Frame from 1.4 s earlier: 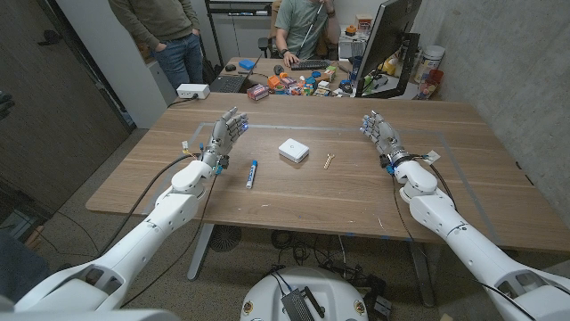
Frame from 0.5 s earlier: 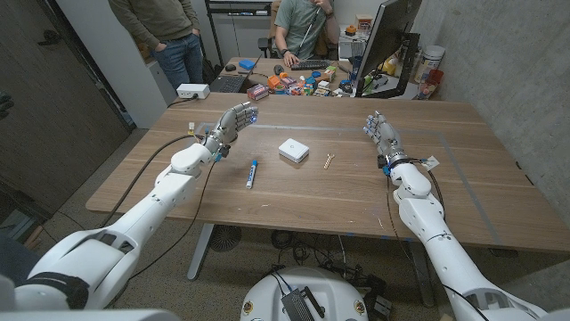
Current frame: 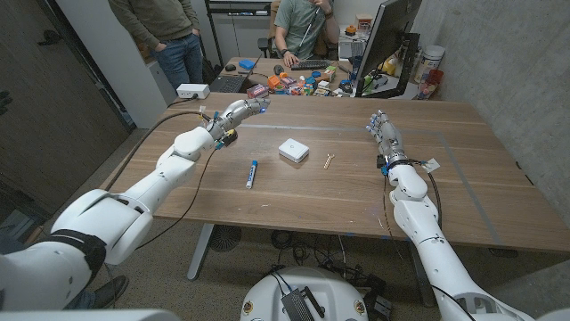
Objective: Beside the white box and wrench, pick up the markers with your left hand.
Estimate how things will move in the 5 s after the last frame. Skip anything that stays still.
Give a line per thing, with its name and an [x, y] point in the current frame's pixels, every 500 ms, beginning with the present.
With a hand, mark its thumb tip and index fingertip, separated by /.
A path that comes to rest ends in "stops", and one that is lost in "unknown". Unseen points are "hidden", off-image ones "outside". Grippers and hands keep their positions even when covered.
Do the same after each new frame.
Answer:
left robot hand: [264, 104]/[269, 100] [265, 110]/[276, 101] [267, 116]/[283, 102] [266, 118]/[287, 105] [262, 116]/[286, 110] [255, 118]/[282, 119] [242, 129]/[269, 133] [231, 138]/[259, 143] [233, 145]/[260, 146] [235, 156]/[260, 156] [234, 163]/[258, 164]
right robot hand: [380, 111]/[372, 115] [381, 107]/[373, 112] [382, 104]/[374, 109] [384, 101]/[376, 106] [390, 98]/[382, 103] [396, 93]/[388, 98] [401, 87]/[393, 93] [402, 84]/[394, 91] [403, 82]/[395, 90] [405, 82]/[397, 89] [407, 81]/[400, 88]

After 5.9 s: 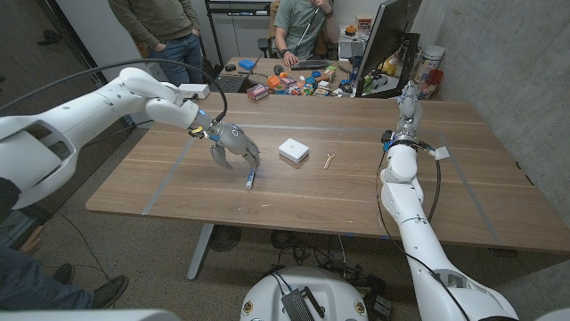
left robot hand: [232, 169]/[255, 169] [235, 169]/[258, 169] [237, 170]/[261, 170] [240, 174]/[263, 173] [242, 176]/[263, 175] [243, 179]/[264, 176] [245, 181]/[265, 176] [247, 182]/[266, 175] [249, 181]/[266, 174] [252, 177]/[266, 171] [255, 172]/[265, 167]
right robot hand: [411, 81]/[404, 87] [413, 83]/[405, 89] [414, 84]/[406, 90] [415, 85]/[407, 91] [416, 86]/[408, 92] [417, 87]/[409, 93] [418, 88]/[410, 95] stops

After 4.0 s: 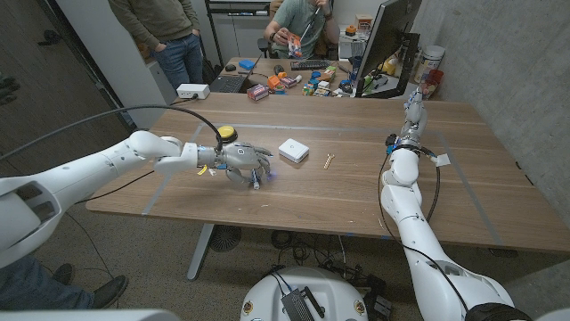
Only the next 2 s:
blue and white marker: [255, 176] [256, 171] [257, 167] [258, 162] [257, 146]
left robot hand: [249, 181]/[266, 174] [252, 177]/[266, 171] [255, 172]/[265, 167] [258, 168]/[265, 164] [257, 151]/[264, 148]

